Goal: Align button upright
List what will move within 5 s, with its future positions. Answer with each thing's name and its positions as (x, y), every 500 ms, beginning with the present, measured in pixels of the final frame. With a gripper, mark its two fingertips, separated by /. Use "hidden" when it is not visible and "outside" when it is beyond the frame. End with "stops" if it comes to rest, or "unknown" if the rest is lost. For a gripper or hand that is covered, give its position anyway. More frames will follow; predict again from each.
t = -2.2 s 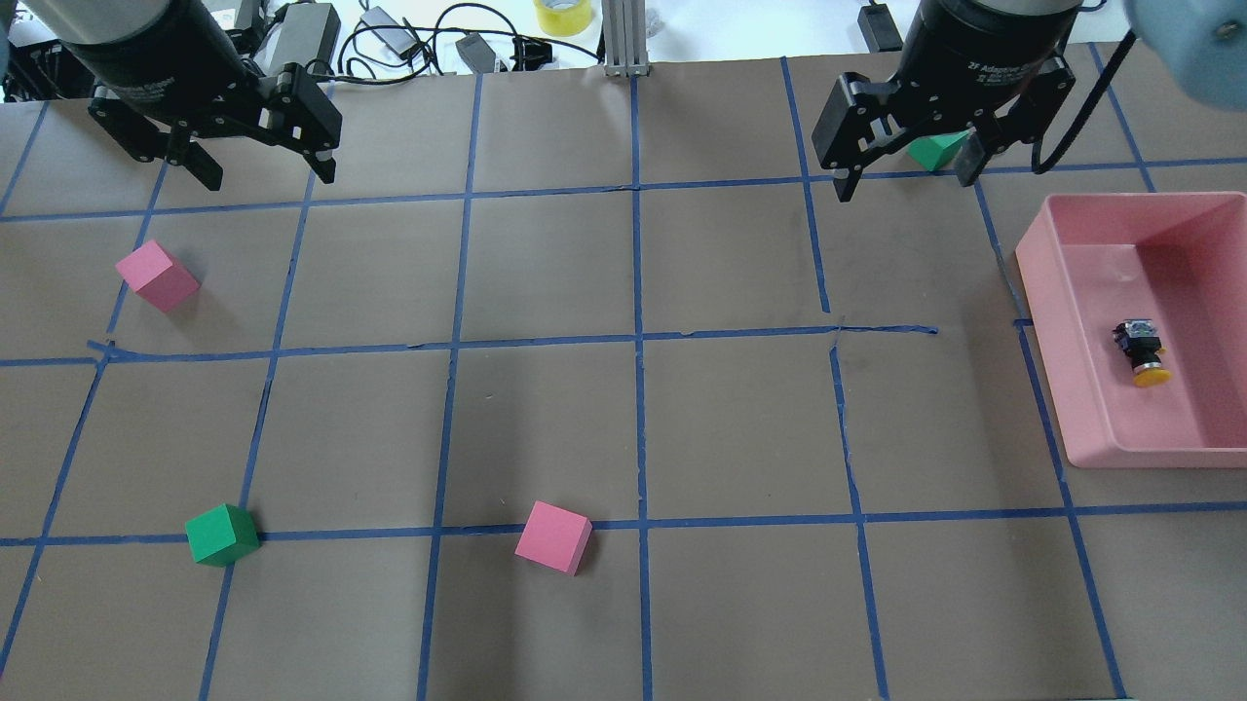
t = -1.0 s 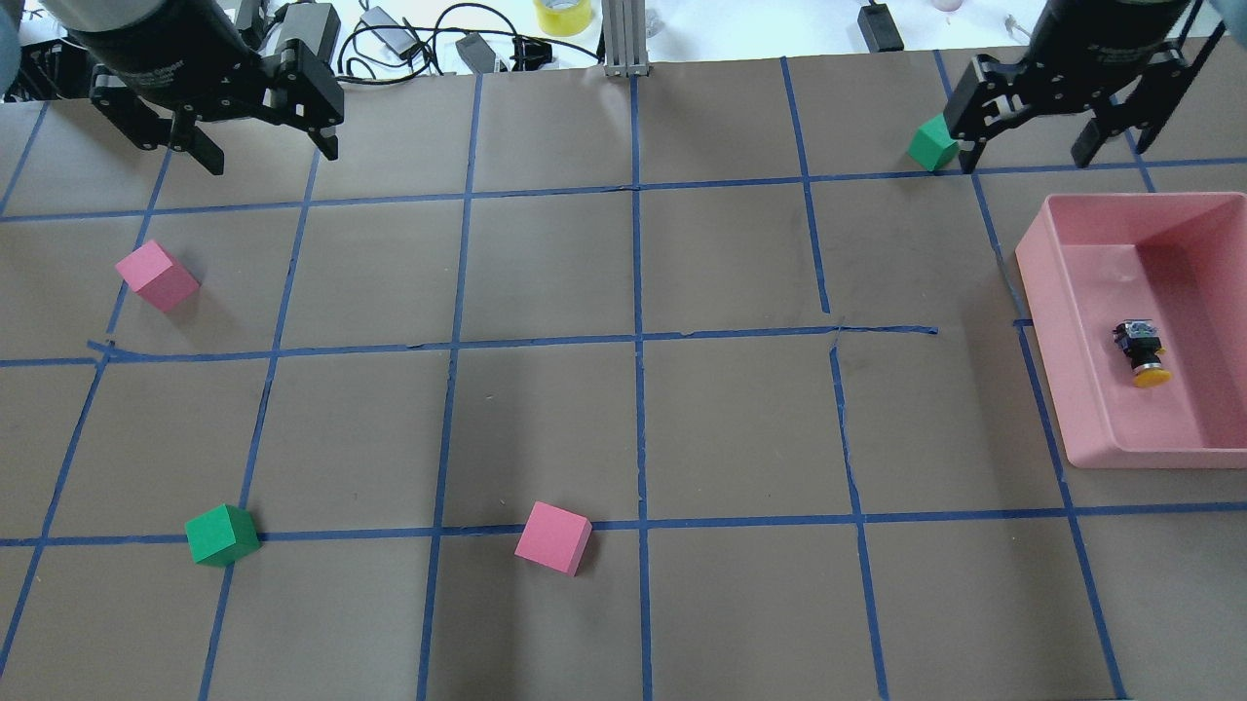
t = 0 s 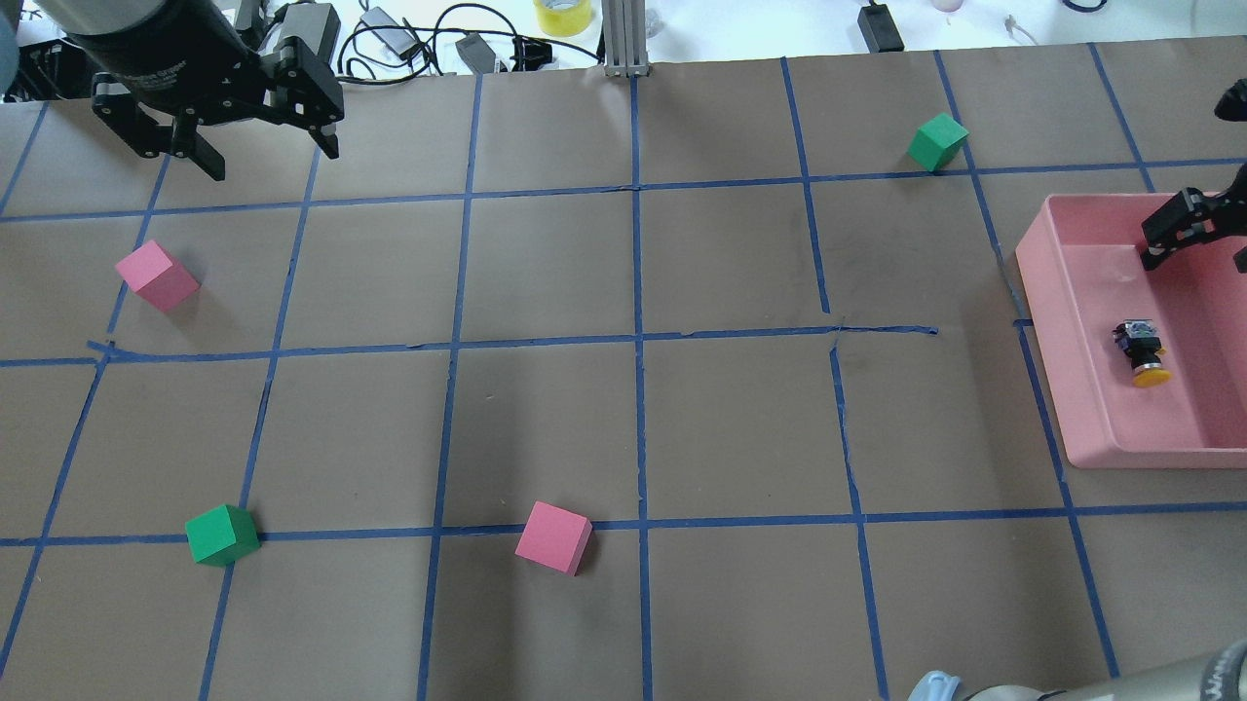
black push button with yellow cap: (1142, 350) (1142, 350) (1142, 350) (1142, 350) (1142, 350) (1142, 350) (1142, 350) (1142, 350) (1142, 350) (1136, 349) (1167, 309)
robot's right gripper: (1152, 268)/(1237, 271) (1150, 303)/(1232, 303) (1145, 317)/(1226, 317) (1137, 314)/(1215, 314) (1117, 324)/(1192, 327) (1106, 332)/(1180, 337) (1101, 340)/(1174, 345) (1097, 341)/(1169, 347) (1100, 342)/(1160, 347) (1114, 341)/(1147, 344) (1138, 309)/(1172, 311)

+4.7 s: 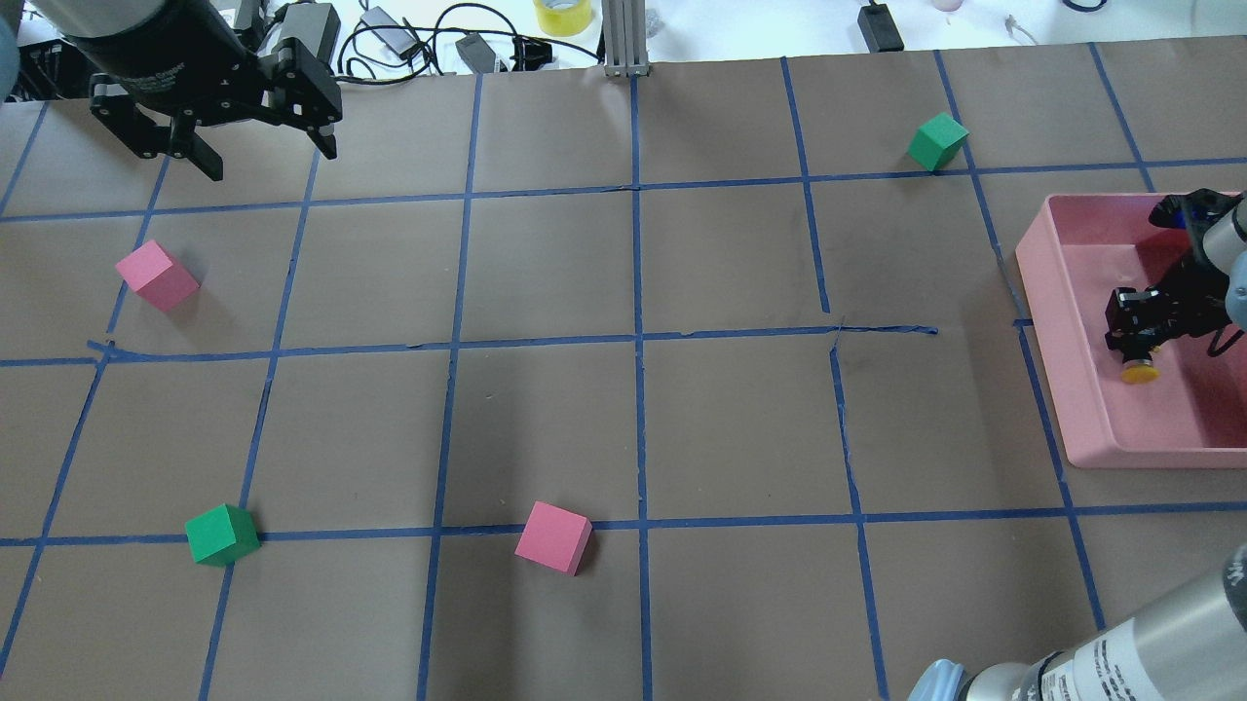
black push button with yellow cap: (1134, 349) (1184, 290) (1057, 251) (912, 214) (741, 228) (638, 286) (613, 313) (615, 322) stops
robot's right gripper: (1118, 337)/(1150, 340) (1156, 285)/(1191, 286) (1123, 180)/(1163, 175) (914, 169)/(952, 165) (723, 214)/(757, 213) (625, 275)/(656, 274) (599, 304)/(629, 302) (601, 317)/(631, 315) (602, 321)/(632, 318) (604, 326)/(636, 322) (594, 322)/(640, 318)

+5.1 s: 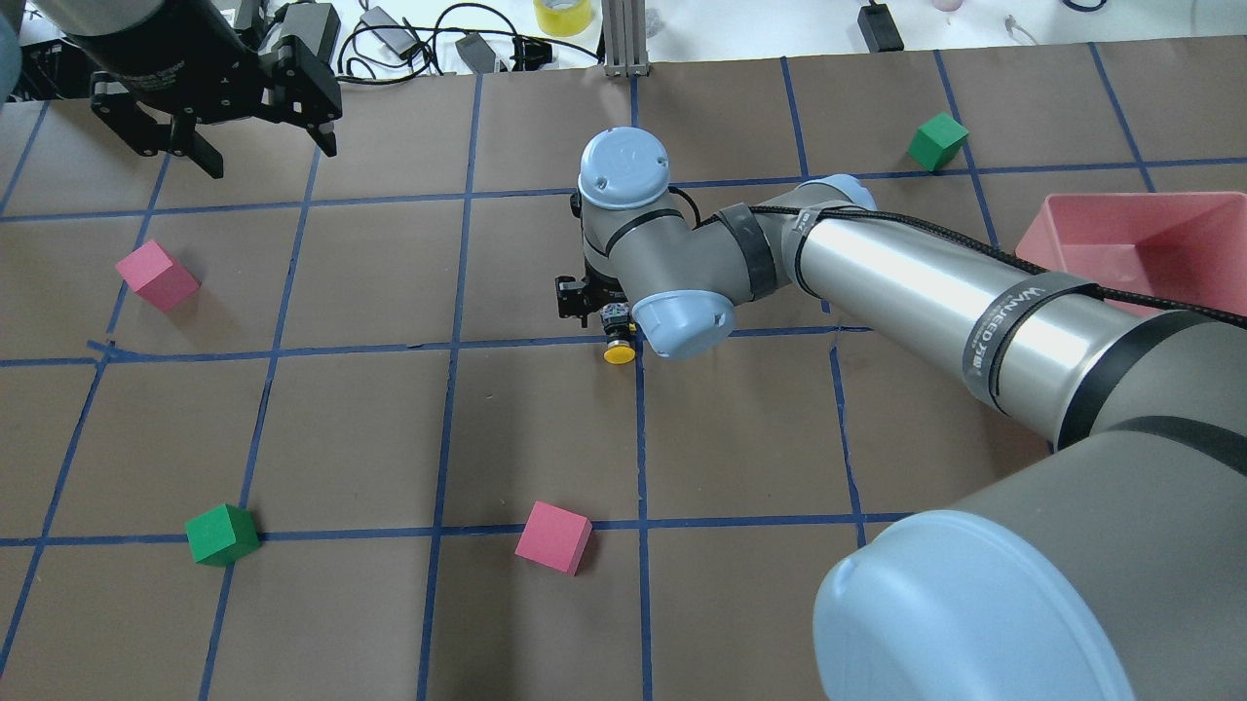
robot's left gripper: (224, 169)/(328, 148) (225, 171)/(329, 150) (226, 170)/(331, 146) (280, 184)/(379, 150) (375, 241)/(465, 210) (450, 315)/(531, 289) (489, 350)/(560, 329) (501, 350)/(570, 329) (535, 332)/(602, 321) (577, 342)/(641, 339) (586, 348)/(642, 346)
robot's right gripper: (591, 320)/(643, 314) (609, 262)/(684, 256) (743, 222)/(838, 218) (839, 200)/(952, 196) (887, 177)/(1004, 175) (910, 168)/(1026, 168) (930, 157)/(1047, 158) (879, 154)/(996, 139) (857, 169)/(973, 150) stops

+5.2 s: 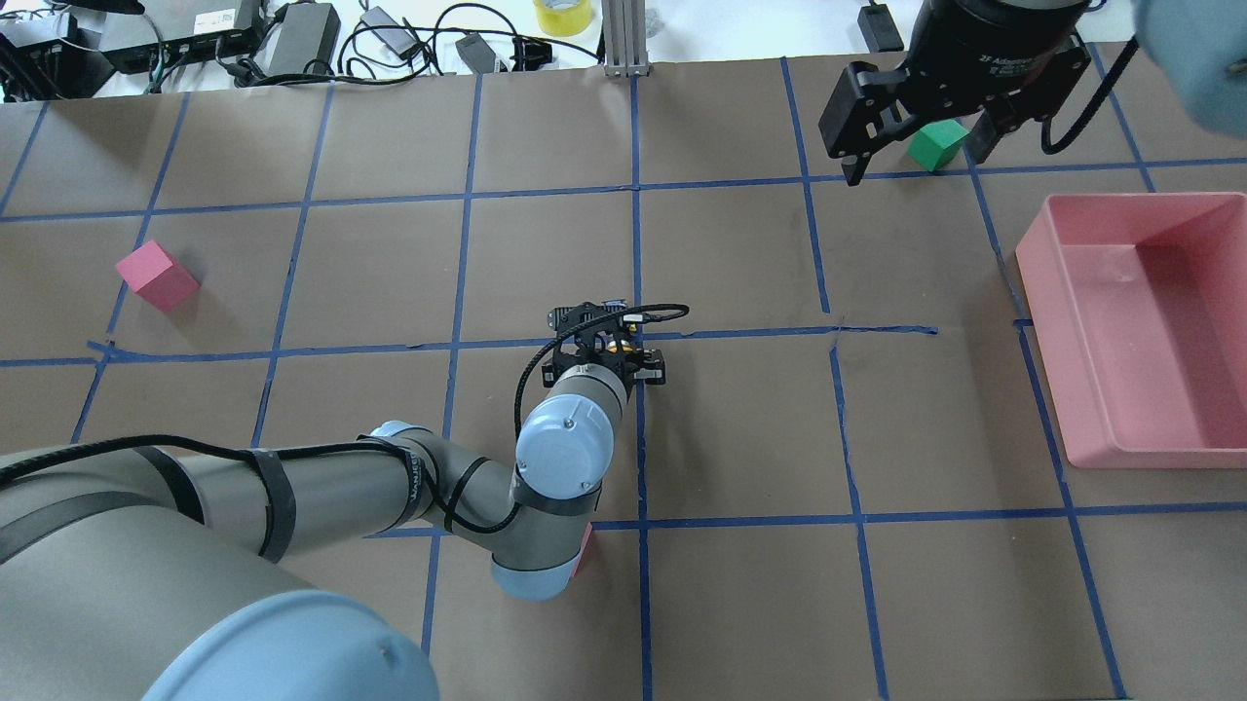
black push button with yellow cap: (618, 331) (618, 307) (618, 283) hidden (612, 287) (625, 291) (629, 305) stops
robot's left gripper: (589, 350)/(640, 348) (601, 346)/(631, 345) (603, 313)/(633, 310) (594, 305)/(625, 298) (611, 304)/(638, 282) (623, 302)/(639, 274) (630, 318)/(645, 291) (631, 319)/(645, 292) (629, 321)/(647, 288) (601, 292)/(633, 227) (545, 207)/(583, 137)

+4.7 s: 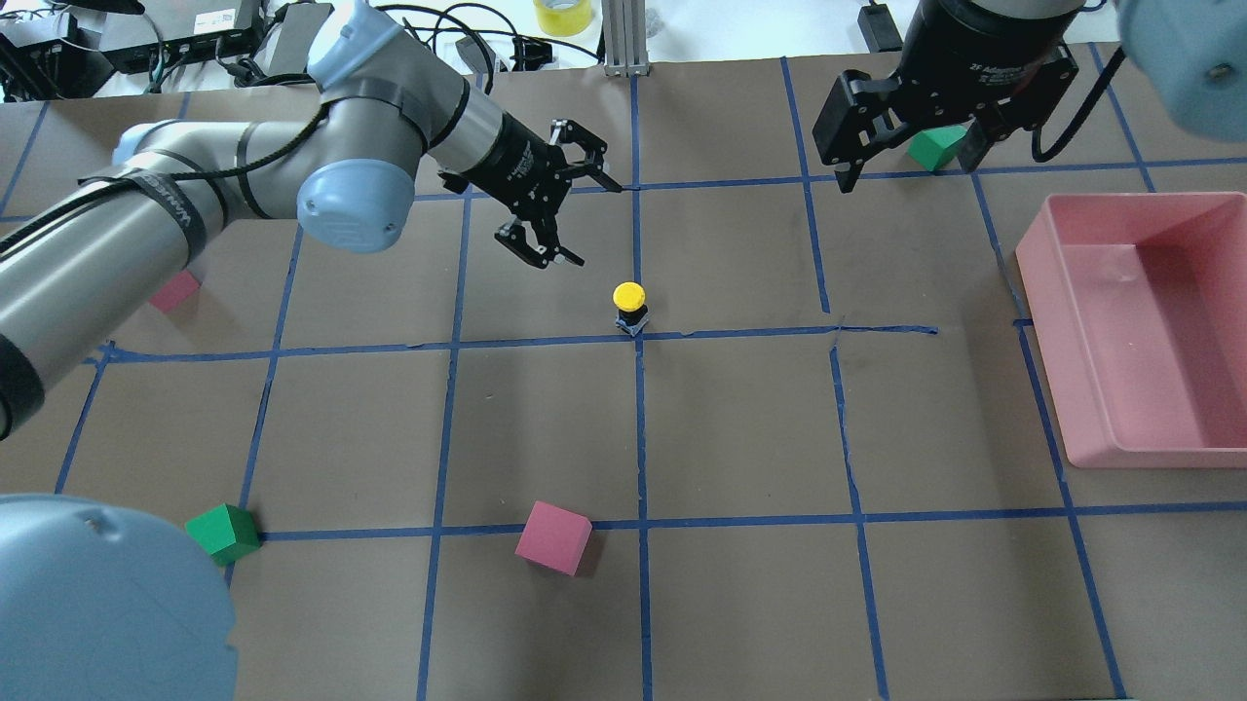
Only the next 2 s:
robot's left gripper: (583, 262)/(616, 195) (522, 193)/(567, 124) (427, 175)/(503, 131) (357, 174)/(449, 165) (323, 124)/(422, 121)

